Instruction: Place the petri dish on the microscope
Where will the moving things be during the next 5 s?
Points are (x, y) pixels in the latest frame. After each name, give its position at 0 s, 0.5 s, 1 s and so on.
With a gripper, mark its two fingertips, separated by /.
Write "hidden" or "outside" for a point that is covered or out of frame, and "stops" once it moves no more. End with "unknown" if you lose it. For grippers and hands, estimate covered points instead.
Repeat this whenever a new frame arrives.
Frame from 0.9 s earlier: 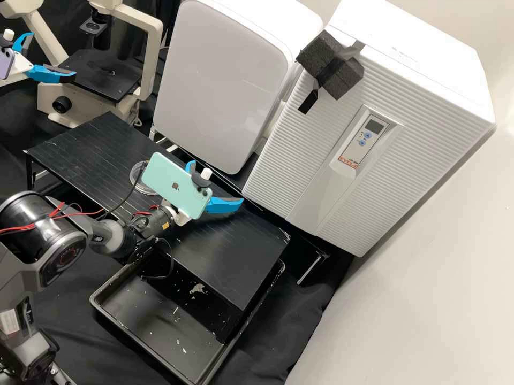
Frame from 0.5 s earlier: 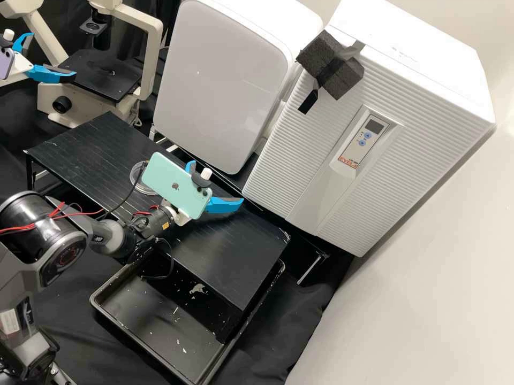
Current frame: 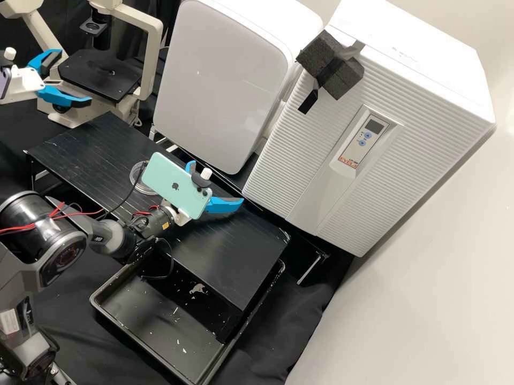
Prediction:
clear petri dish: (148, 178) (148, 178) (148, 178) (148, 178) (148, 178) (148, 178) (148, 178) (148, 178) (149, 176) (146, 176) (122, 133)
left gripper: (62, 51)/(92, 100) (120, 97)/(116, 155) (138, 131)/(129, 184) (149, 148)/(137, 199) (156, 152)/(146, 198) (158, 152)/(148, 199) (160, 153)/(150, 199) (161, 154)/(152, 198) (163, 157)/(157, 192) (161, 157)/(155, 192) (128, 115)/(134, 146)

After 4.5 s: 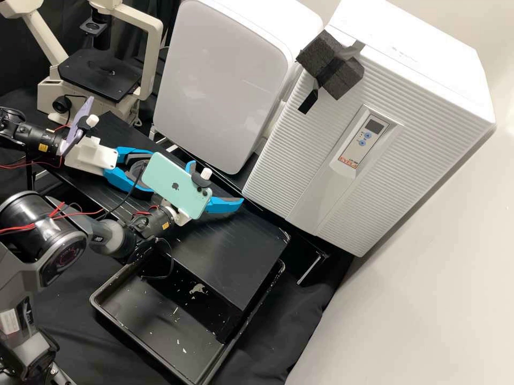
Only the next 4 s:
clear petri dish: (146, 176) (122, 133) (97, 90) (88, 69) (92, 62) (96, 61) stops
left gripper: (161, 157)/(155, 192) (128, 115)/(134, 146) (96, 73)/(114, 100) (83, 52)/(105, 77) (85, 46)/(111, 70) (89, 46)/(115, 69) (88, 46)/(118, 73) (75, 46)/(110, 78) (47, 48)/(87, 82)

